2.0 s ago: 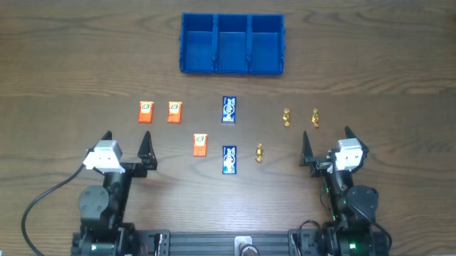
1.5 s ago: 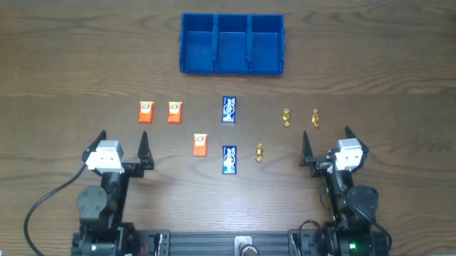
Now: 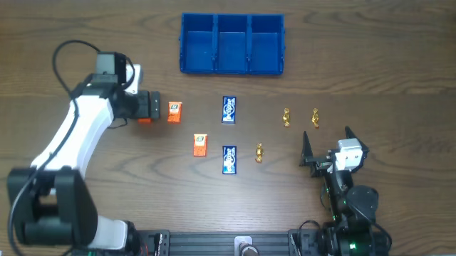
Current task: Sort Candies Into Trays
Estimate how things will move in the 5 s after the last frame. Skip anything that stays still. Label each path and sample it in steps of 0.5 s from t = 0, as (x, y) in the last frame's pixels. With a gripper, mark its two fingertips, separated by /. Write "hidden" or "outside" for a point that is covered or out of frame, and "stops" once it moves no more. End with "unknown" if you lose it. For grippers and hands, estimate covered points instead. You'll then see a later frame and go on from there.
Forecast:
orange Tic Tac box: (146, 112) (146, 112) (146, 112) (146, 109) (146, 105) (156, 88) (182, 54) (193, 39) (196, 51) (197, 58) (197, 58)
robot's left gripper: (130, 99)/(162, 100) (135, 107)/(165, 109) (134, 106)/(162, 108) (136, 105)/(160, 107) (144, 105)/(154, 106) (150, 55)/(161, 56) (185, 19)/(197, 19) (193, 30)/(204, 31) (185, 27)/(214, 28) (165, 72)/(196, 72) (166, 113)/(192, 113)

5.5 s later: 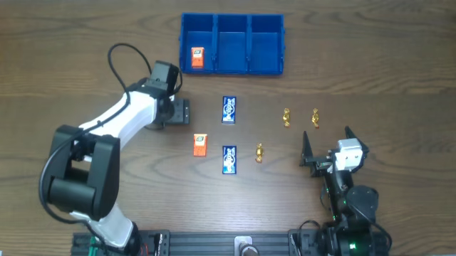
orange Tic Tac box: hidden hidden hidden (176, 104) hidden hidden (196, 58) stops
robot's left gripper: (163, 110)/(189, 111) (171, 107)/(190, 108) (176, 108)/(185, 109) (179, 81)/(189, 82) (192, 16)/(204, 16) (193, 35)/(204, 35) (185, 33)/(215, 32) (186, 45)/(225, 47) (183, 141)/(215, 141) (186, 146)/(217, 146) (194, 144)/(218, 144)

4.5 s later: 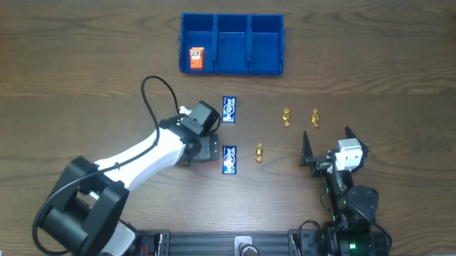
robot's left gripper: (186, 146)/(217, 146) (194, 144)/(219, 144) (201, 143)/(212, 143) (201, 112)/(212, 111) (183, 19)/(195, 18) (194, 38)/(205, 38) (193, 37)/(205, 37) (180, 34)/(211, 35) outside (74, 86)/(124, 89) (107, 121)/(147, 126)

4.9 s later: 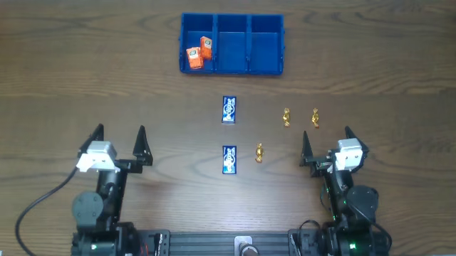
robot's left gripper: (105, 119)/(145, 125) (112, 127)/(150, 131) stops
robot's right gripper: (306, 133)/(344, 127) (306, 133)/(345, 127) (306, 133)/(345, 127) (306, 131)/(345, 126) (298, 115)/(336, 108) (232, 127)/(266, 119) (215, 163)/(248, 158) (214, 160)/(246, 157) (214, 160)/(245, 158) (216, 160)/(243, 159) (221, 160)/(238, 159)

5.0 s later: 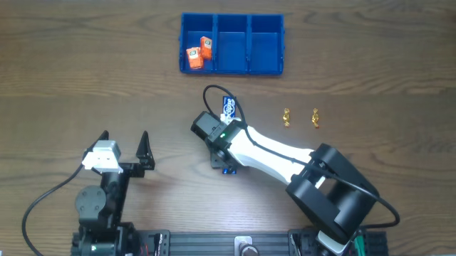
blue Eclipse mint pack: (229, 160) (229, 159) (230, 92) (232, 52) (233, 52) (234, 52) hidden (234, 56) stops
blue Eclipse mint pack: (229, 110) (229, 110) (229, 110) (229, 110) (229, 110) (229, 110) (229, 110) (229, 110) (229, 111) (229, 111) (232, 60)
robot's right gripper: (221, 160)/(238, 159) (225, 159)/(233, 158) (221, 78)/(232, 78) (227, 38)/(237, 38) (227, 38)/(236, 38) (223, 37)/(244, 37) (224, 57)/(250, 54) (214, 101)/(238, 100) (217, 112)/(238, 111) (224, 113)/(233, 113) (219, 54)/(230, 55)

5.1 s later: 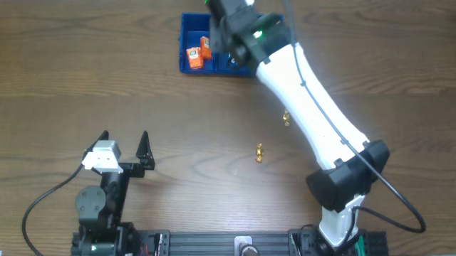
blue Eclipse mint pack: (232, 47) (234, 41) (234, 41) (224, 56) hidden hidden hidden (224, 56) stops
robot's right gripper: (222, 30)/(234, 31) (231, 33)/(241, 34) (227, 33)/(242, 34) (223, 43)/(248, 43) (223, 73)/(253, 70) (240, 141)/(267, 139) (245, 153)/(271, 152) (246, 152)/(269, 151) (250, 152)/(267, 152) (254, 152)/(263, 151) (254, 150)/(260, 150)

